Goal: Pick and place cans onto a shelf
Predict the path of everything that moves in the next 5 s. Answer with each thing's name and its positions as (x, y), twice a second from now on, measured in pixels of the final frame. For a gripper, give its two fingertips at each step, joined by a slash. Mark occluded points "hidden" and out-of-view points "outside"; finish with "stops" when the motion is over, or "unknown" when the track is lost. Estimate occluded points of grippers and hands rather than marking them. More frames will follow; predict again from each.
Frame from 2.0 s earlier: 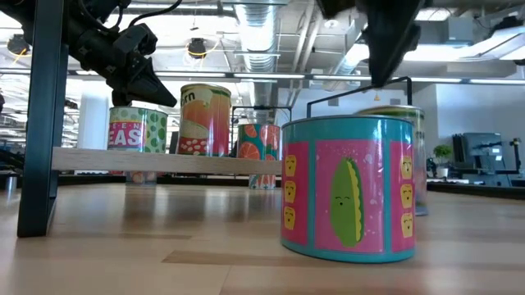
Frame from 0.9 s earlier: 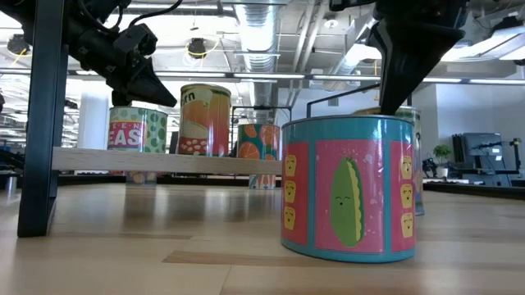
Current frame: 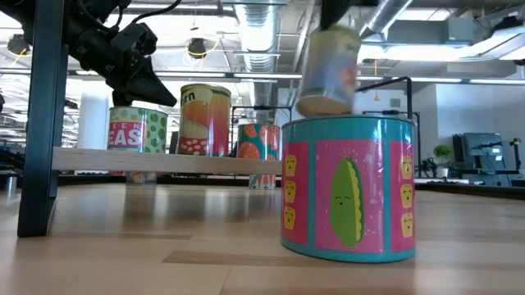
tall pale can with gold rim: (330, 72) (313, 115) (305, 137) (301, 137) (298, 137) stops
robot's left gripper: (175, 102)/(175, 102) (175, 102)/(175, 102) (176, 101)/(176, 101) (176, 102)/(176, 102) (175, 100)/(175, 100) (175, 87)/(175, 87) (189, 81)/(189, 81) (243, 92)/(243, 92) (269, 133)/(270, 132) (260, 151)/(264, 152) (256, 167)/(260, 168)
robot's right gripper: (328, 33)/(328, 33) (304, 80)/(305, 80) (295, 109)/(295, 109) (282, 106)/(287, 107) (291, 92)/(299, 95) (304, 48)/(305, 48) (328, 55)/(328, 55) (346, 64)/(346, 65) stops

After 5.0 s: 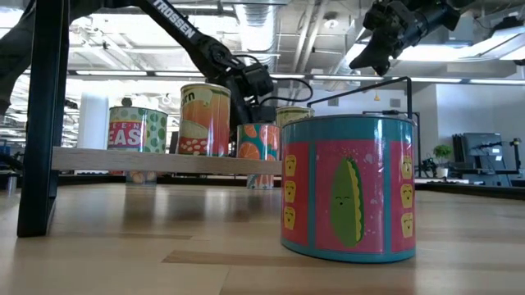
sliced carrots can: (260, 175) (251, 175) (247, 125) (254, 67) (274, 30) (227, 55) (180, 81) (168, 99) (166, 114) (164, 124) (164, 124)
robot's left gripper: (256, 167)/(260, 168) (256, 166)/(256, 166) (246, 126)/(246, 126) (259, 41)/(259, 41) outside (249, 8)/(250, 8) (205, 55)/(205, 55) (197, 94)/(197, 94) (193, 97)/(194, 97) (193, 98)/(198, 97) (207, 24)/(210, 21)
robot's right gripper: (349, 64)/(349, 64) (349, 64)/(349, 65) (350, 65)/(350, 66) (350, 65)/(350, 66) (352, 62)/(352, 63) (360, 50)/(360, 51) stops

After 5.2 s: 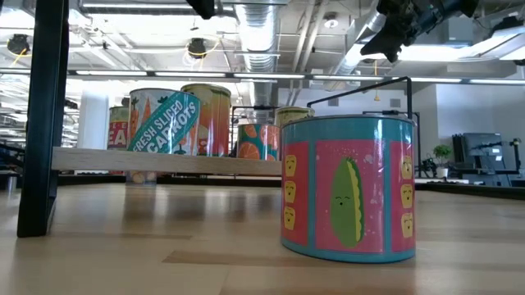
peaches can: (141, 165) (141, 165) (141, 165) (141, 165) (141, 165) (141, 165) (141, 165) (141, 165) (141, 165) (145, 164) (153, 164)
robot's left gripper: (209, 19)/(209, 19) (203, 46)/(203, 46) (167, 98)/(167, 98) (153, 119)/(157, 119) (151, 145)/(156, 147) (157, 150)/(157, 150) (187, 127)/(187, 127) (163, 136)/(167, 138) (151, 141)/(157, 144) (146, 148)/(149, 150) (160, 146)/(161, 146)
robot's right gripper: (360, 51)/(359, 51) (359, 50)/(359, 51) (342, 52)/(342, 52) (321, 64)/(321, 65) (327, 53)/(327, 54) stops

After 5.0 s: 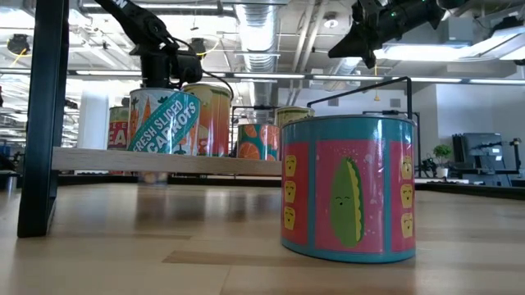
peaches can: (153, 164) (188, 161) (229, 161) (264, 168) stops
robot's left gripper: (160, 146)/(161, 146) (189, 138)/(189, 138) (230, 135)/(230, 135) (266, 142)/(266, 142) (268, 143)/(270, 143) (276, 109)/(277, 109) (251, 82)/(251, 81) (232, 87)/(232, 87) stops
robot's right gripper: (328, 53)/(328, 53) (328, 52)/(328, 53) (328, 52)/(328, 53) (327, 52)/(328, 53) (328, 52)/(328, 53) (333, 60)/(334, 60) (320, 79)/(321, 79) (294, 105)/(297, 109) (273, 128)/(281, 137) (271, 137)/(279, 144) (269, 146)/(274, 150)

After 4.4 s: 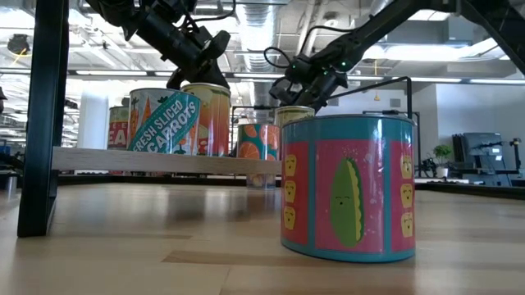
robot's right gripper: (271, 137)/(279, 144) (268, 145)/(275, 151) (274, 149)/(274, 149) (297, 134)/(297, 134) (367, 138)/(367, 138) (393, 147)/(393, 147) (386, 149)/(388, 150) (381, 129)/(387, 131) (384, 125)/(380, 127) (385, 148)/(383, 149) (380, 152)/(380, 152)

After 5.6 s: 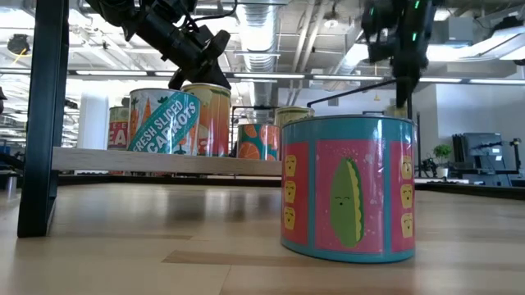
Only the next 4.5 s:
peaches can: (397, 124) (366, 36) (349, 19) (345, 79) (345, 118) (343, 130) stops
robot's left gripper: (229, 88)/(230, 88) (229, 88)/(230, 88) (232, 87)/(232, 87) (233, 87)/(233, 87) (233, 87)/(233, 87) (233, 87)/(233, 87) (232, 88)/(233, 87) (234, 86)/(235, 86) (251, 54)/(251, 54) (215, 2)/(215, 2)
robot's right gripper: (397, 107)/(397, 107) (373, 9)/(373, 9) outside (352, 44)/(352, 44) (348, 83)/(348, 83) (343, 96)/(343, 96) (340, 76)/(339, 80) outside (367, 10)/(366, 10) (382, 32)/(381, 32)

